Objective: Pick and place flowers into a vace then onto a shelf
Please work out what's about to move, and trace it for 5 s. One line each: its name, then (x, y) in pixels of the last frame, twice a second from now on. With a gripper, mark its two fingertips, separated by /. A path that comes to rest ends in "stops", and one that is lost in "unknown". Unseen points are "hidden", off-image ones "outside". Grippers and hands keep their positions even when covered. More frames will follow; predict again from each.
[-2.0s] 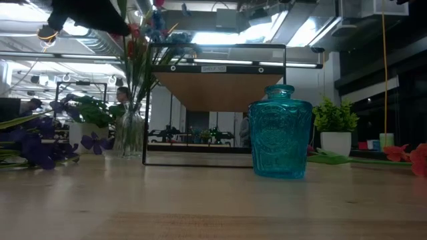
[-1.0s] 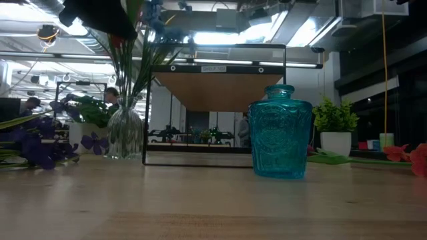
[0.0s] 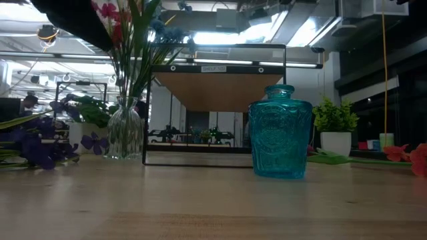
purple flower bunch: (37, 140) (37, 140) (37, 140) (37, 140) (37, 140) (37, 140) (37, 140) (37, 140) (37, 140) (37, 140) (43, 126)
robot's left gripper: (108, 48)/(110, 46) (72, 33)/(70, 31) outside (77, 3)/(76, 2) outside outside outside outside outside outside outside
robot's right gripper: outside outside outside outside outside outside outside (282, 11)/(281, 12) (286, 24)/(286, 24) stops

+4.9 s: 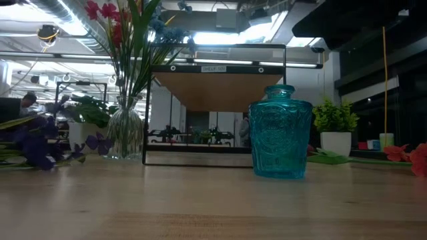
purple flower bunch: (39, 140) (59, 70) (70, 28) hidden hidden (191, 11) (219, 13) (222, 13) (226, 13) (234, 11) (260, 4)
robot's right gripper: (286, 24)/(286, 25) (286, 24)/(286, 24) (283, 15)/(283, 15) outside outside outside outside outside outside outside outside

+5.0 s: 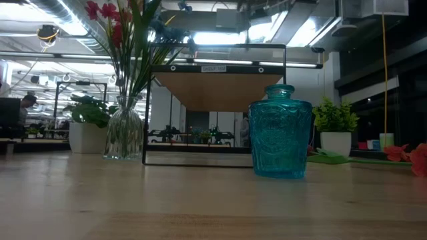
purple flower bunch: (260, 4) (275, 5) (286, 11) (286, 12) (284, 13) (278, 19) (273, 25) (271, 33) (267, 38) (262, 42) (262, 43)
robot's right gripper: outside outside outside outside outside outside outside outside (252, 19)/(252, 22) (251, 18)/(249, 29) (249, 12)/(247, 25)

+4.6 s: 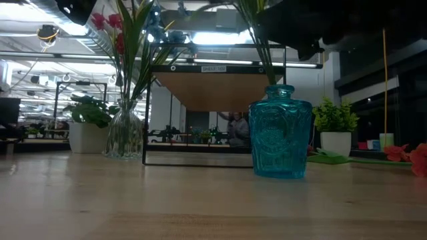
orange-red flower with leafy stem: (377, 158) (377, 158) (377, 158) (377, 158) (377, 158) (377, 158) (377, 158) (372, 158) (365, 157) (357, 157) (344, 130)
robot's right gripper: (249, 14)/(247, 26) (252, 15)/(251, 28) (275, 2)/(274, 16) outside/(326, 11) (342, 35)/(343, 40) (342, 79)/(346, 82) (333, 126)/(340, 125) (325, 138)/(333, 138) (331, 149)/(339, 149) (334, 153)/(339, 153) (318, 147)/(318, 147)

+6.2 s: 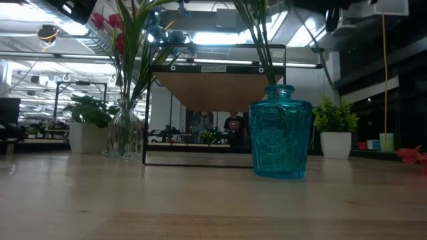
orange-red flower with leafy stem: (304, 25) (296, 22) (288, 22) (286, 25) (284, 27) (282, 28) (280, 31) (279, 33) (278, 36) (281, 38) (285, 40)

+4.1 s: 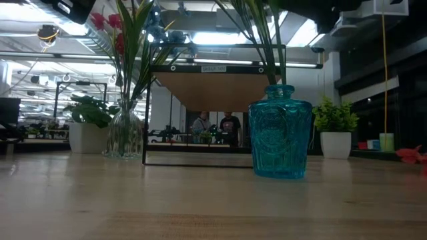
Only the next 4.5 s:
orange-red flower with leafy stem: (278, 37) (282, 39) (286, 41) (290, 41) (294, 42) (294, 42) (291, 40) (286, 41) (288, 42) (300, 44)
robot's right gripper: outside outside outside outside outside outside outside outside/(297, 13) outside outside

